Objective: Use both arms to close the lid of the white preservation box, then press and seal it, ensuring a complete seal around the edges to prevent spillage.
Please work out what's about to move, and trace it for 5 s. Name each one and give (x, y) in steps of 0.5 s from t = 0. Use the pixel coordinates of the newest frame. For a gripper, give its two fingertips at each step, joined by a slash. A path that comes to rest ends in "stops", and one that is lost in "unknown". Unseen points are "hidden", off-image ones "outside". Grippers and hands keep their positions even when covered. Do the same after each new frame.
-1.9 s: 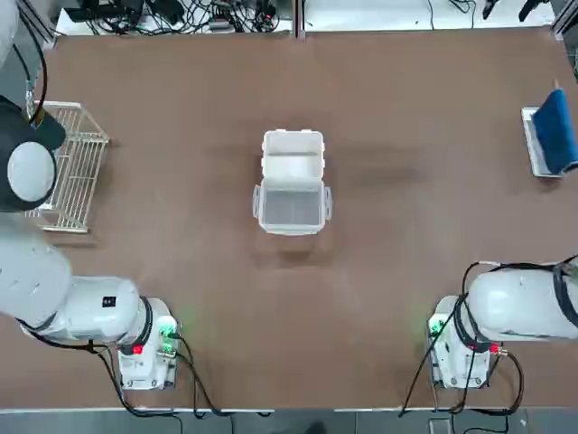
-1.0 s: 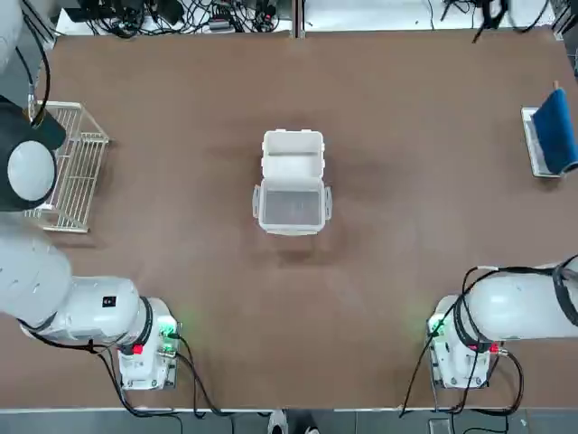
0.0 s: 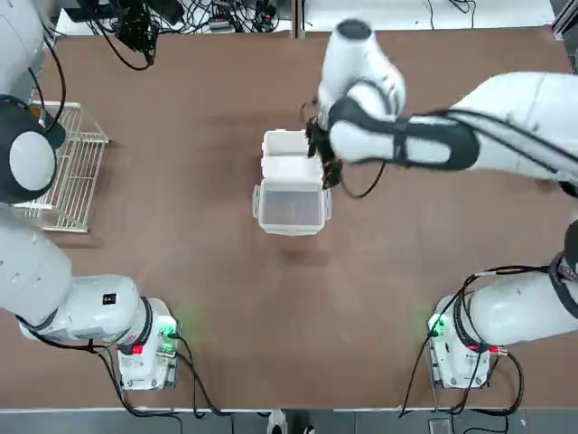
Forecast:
white hinged plastic box: (292, 183) (292, 183) (292, 183) (292, 182) (292, 182) (292, 181) (292, 180) (292, 178) (292, 175) (292, 164) (293, 157)
left gripper: (149, 64)/(153, 63) (159, 70)/(162, 70) (165, 76)/(169, 75) (167, 78)/(171, 77) (167, 78)/(170, 77) (167, 77)/(170, 76) (164, 76)/(167, 75) (169, 76)/(172, 75) (170, 76)/(172, 75) (171, 80)/(173, 79) (172, 82)/(175, 81)
right gripper: (309, 157)/(324, 189) (296, 195)/(308, 227) (288, 218)/(297, 250) (288, 222)/(295, 247) (288, 224)/(293, 242) (289, 226)/(291, 237) (289, 225)/(291, 233) (289, 219)/(290, 227) (288, 211)/(289, 219) (288, 163)/(290, 169) (291, 135)/(293, 140)

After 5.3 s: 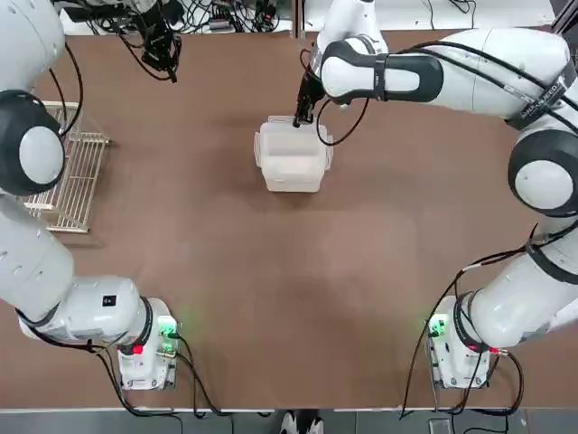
left gripper: (173, 82)/(176, 81) (177, 83)/(180, 83) (177, 85)/(180, 84) (188, 91)/(191, 90) (214, 117)/(217, 116) (234, 137)/(237, 136) (245, 144)/(248, 144) (251, 150)/(254, 149) (253, 152)/(255, 151) stops
right gripper: (294, 123)/(295, 128) (295, 122)/(297, 125) (301, 111)/(303, 115) (306, 103)/(308, 107) (293, 129)/(296, 133) (293, 134)/(295, 137) (292, 134)/(295, 137) (288, 137)/(291, 140) (284, 141)/(287, 143) stops

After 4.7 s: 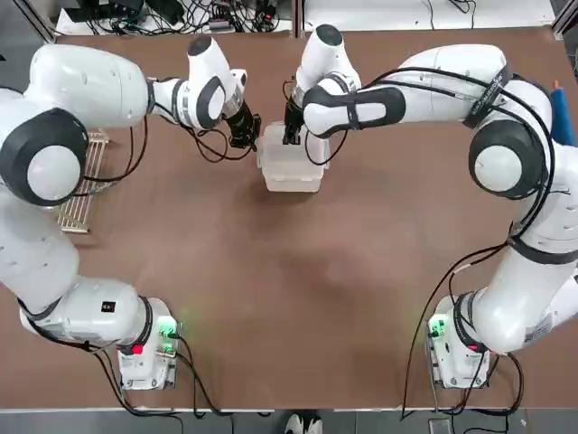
left gripper: (254, 152)/(256, 150) (257, 154)/(260, 152) (258, 155)/(261, 154) (258, 156)/(261, 155) (258, 156)/(261, 155) (259, 156)/(262, 155) (256, 153)/(259, 152) (251, 149)/(254, 148) (247, 145)/(250, 144) (263, 135)/(266, 134) (282, 130)/(286, 129)
right gripper: (283, 142)/(285, 145) (283, 142)/(285, 145) (283, 142)/(285, 145) (283, 142)/(285, 145) (283, 142)/(285, 145) (283, 142)/(285, 145) (283, 141)/(286, 144) (284, 140)/(287, 142) (284, 138)/(287, 141) (306, 124)/(309, 127) (327, 116)/(330, 119)

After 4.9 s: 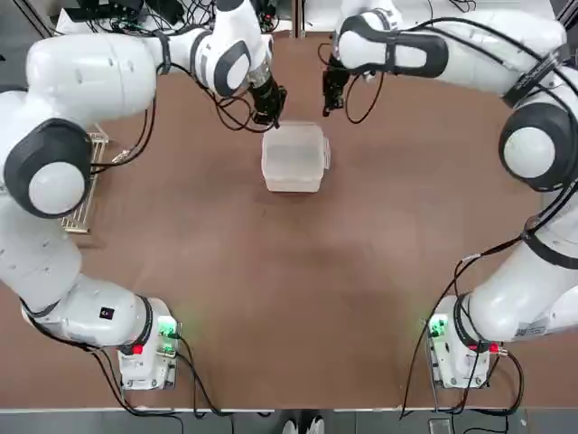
left gripper: (275, 128)/(279, 127) (309, 139)/(312, 137) stops
right gripper: (323, 113)/(326, 117) (341, 127)/(344, 130) (340, 136)/(343, 140) (336, 143)/(338, 146) (331, 148)/(333, 152) (328, 153)/(331, 156) (326, 155)/(329, 158) stops

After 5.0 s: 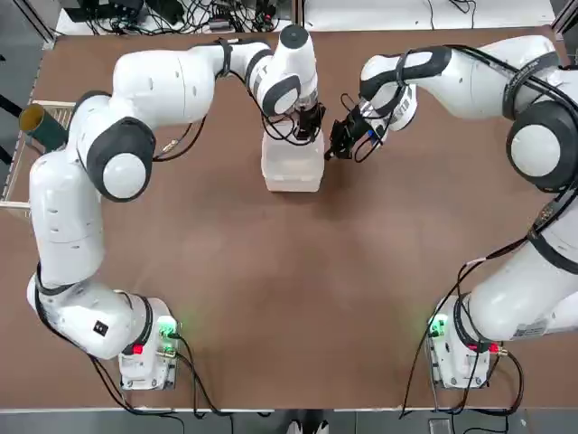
left gripper: (311, 142)/(314, 141) (289, 128)/(293, 128) (282, 135)/(285, 134) (274, 141)/(278, 140) (270, 144)/(273, 143) (269, 141)/(273, 141) stops
right gripper: (324, 156)/(327, 160) (336, 126)/(340, 129) (332, 106)/(335, 109) (328, 85)/(331, 89) (316, 85)/(318, 88) (300, 108)/(302, 110) (298, 117)/(300, 120) (297, 121)/(299, 124) stops

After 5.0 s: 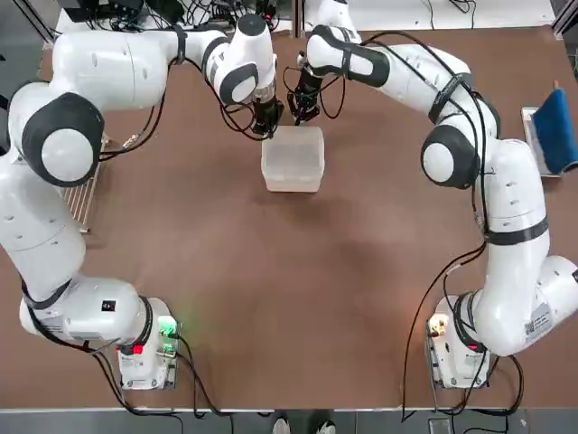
left gripper: (269, 138)/(273, 137) (269, 138)/(273, 137) (269, 138)/(273, 137) (269, 138)/(273, 137) (269, 138)/(273, 137) (267, 137)/(271, 136) (258, 129)/(262, 128) (249, 121)/(252, 120) (230, 106)/(235, 103) (188, 75)/(213, 63) (145, 46)/(174, 29)
right gripper: (295, 124)/(298, 126) (295, 124)/(298, 126) (294, 124)/(297, 126) (294, 124)/(297, 126) (294, 124)/(297, 126) (294, 122)/(297, 124) (299, 113)/(301, 115) (303, 103)/(305, 106) (317, 80)/(321, 85) (368, 10)/(387, 24) outside

